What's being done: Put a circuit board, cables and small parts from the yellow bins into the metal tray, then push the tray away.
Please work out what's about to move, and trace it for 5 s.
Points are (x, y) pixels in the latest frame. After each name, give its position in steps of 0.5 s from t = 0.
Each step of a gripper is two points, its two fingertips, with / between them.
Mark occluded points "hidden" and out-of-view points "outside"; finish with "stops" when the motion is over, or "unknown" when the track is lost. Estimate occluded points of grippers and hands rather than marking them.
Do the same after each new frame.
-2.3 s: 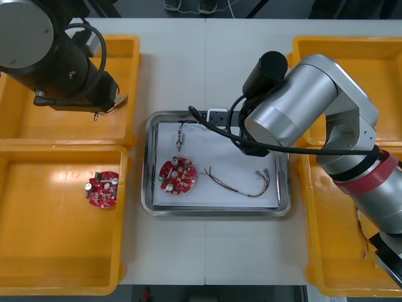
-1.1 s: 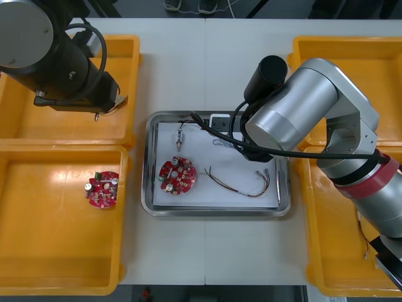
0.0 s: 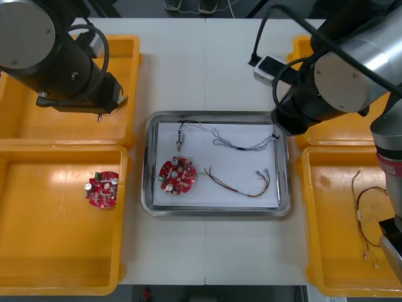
small yellow solenoid with wires: (104, 103) (127, 107) (150, 111) (171, 115) hidden hidden hidden hidden (192, 137) stops
robot's left gripper: (108, 112)/(101, 111) (127, 116)/(121, 116) (154, 117)/(147, 117) (181, 125)/(174, 125) (191, 131)/(185, 132) (196, 141)/(190, 141) (203, 141)/(184, 141) (203, 136)/(183, 136) (176, 114)/(153, 116) (123, 100)/(99, 105) (61, 121)/(37, 125)
robot's right gripper: (278, 123)/(292, 106) (314, 124)/(335, 116) (369, 143)/(394, 139) (390, 163)/outside (388, 171)/outside (389, 177)/outside (391, 179)/outside (391, 179)/outside (392, 178)/outside (372, 170)/(394, 165) (311, 166)/(327, 153)

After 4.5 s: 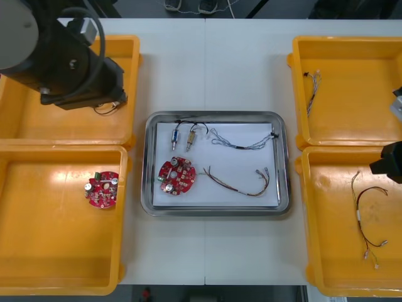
metal tray with white liner: (215, 164) (215, 164) (215, 164) (215, 164) (215, 164) (215, 164) (216, 162) (216, 159) (214, 154) (212, 142) (215, 121)
round red circuit board: (177, 176) (177, 176) (177, 176) (177, 176) (177, 176) (177, 176) (177, 174) (178, 171) (176, 166) (175, 155) (178, 134)
blue and white wire bundle: (243, 141) (243, 141) (243, 141) (243, 141) (243, 141) (243, 141) (243, 140) (244, 137) (242, 133) (240, 122) (242, 102)
multicolored cable harness: (237, 183) (237, 183) (237, 183) (237, 183) hidden hidden hidden hidden (235, 175) (233, 163) (236, 141)
small blue solenoid with wires: (177, 133) (177, 133) (177, 133) (177, 133) (177, 133) (177, 133) (177, 132) (178, 129) (177, 125) (175, 115) (179, 96)
small yellow solenoid with wires: (192, 137) (192, 137) (192, 137) (192, 137) (192, 137) (192, 137) (192, 135) (193, 132) (192, 128) (190, 118) (193, 98)
robot's left gripper: (123, 100)/(99, 105) (61, 121)/(37, 125) (29, 144)/(4, 150) (25, 162)/(0, 161) stops
robot's right gripper: (372, 170)/(394, 165) (311, 166)/(327, 153) (256, 191)/(267, 171) (228, 206)/(231, 183) (225, 224)/(225, 201) (220, 220)/(220, 198) (218, 219)/(218, 198) (218, 212)/(218, 205) (216, 206)/(216, 200) (213, 194)/(213, 188) (219, 167)/(219, 162)

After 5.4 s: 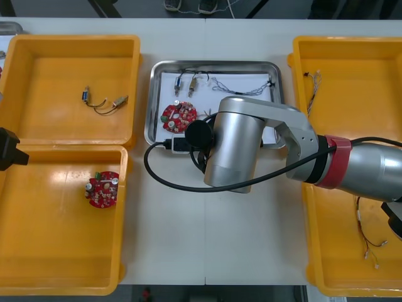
metal tray with white liner: (215, 104) (216, 87) (216, 74) (217, 63) (217, 55) stops
round red circuit board: (179, 117) (181, 99) (182, 87) (182, 75) (182, 66) stops
blue and white wire bundle: (242, 88) (242, 72) (241, 59) (241, 48) (241, 42) stops
multicolored cable harness: (236, 125) (236, 107) (236, 93) (235, 81) (234, 73) stops
small blue solenoid with wires: (180, 81) (182, 65) (182, 54) (182, 44) (183, 36) stops
small yellow solenoid with wires: (193, 84) (195, 67) (194, 56) (194, 46) (196, 38) stops
robot's right gripper: (217, 148)/(217, 143) (218, 127)/(218, 123) (221, 112)/(221, 107) (218, 99)/(218, 95) (218, 91)/(218, 87) (218, 94)/(219, 79) (214, 98)/(215, 79) (218, 121)/(221, 101) (248, 133)/(259, 112) (300, 135)/(319, 120) (365, 151)/(388, 144)

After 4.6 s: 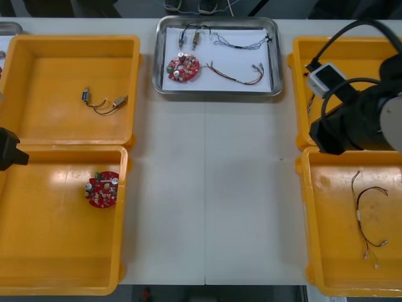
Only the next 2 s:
robot's right gripper: (312, 136)/(332, 122) (376, 157)/(400, 151) (399, 181)/outside (394, 186)/outside (394, 190)/outside

